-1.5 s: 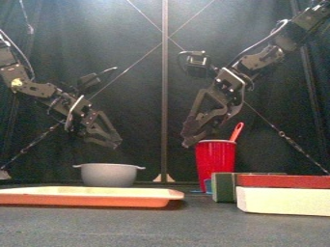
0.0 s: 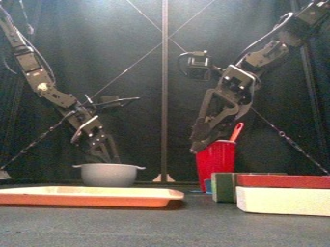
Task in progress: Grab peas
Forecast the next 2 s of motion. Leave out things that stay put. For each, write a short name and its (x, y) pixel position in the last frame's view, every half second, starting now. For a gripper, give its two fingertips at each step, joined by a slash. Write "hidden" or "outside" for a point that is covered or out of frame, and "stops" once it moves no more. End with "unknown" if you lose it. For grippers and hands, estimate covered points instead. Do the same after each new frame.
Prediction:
left gripper: (108, 172)/(120, 166) (110, 166)/(117, 160) (108, 171)/(114, 165) (108, 176)/(114, 171) (108, 179)/(114, 174)
right gripper: (193, 153)/(191, 140) (197, 157)/(196, 145) (203, 152)/(203, 139) stops

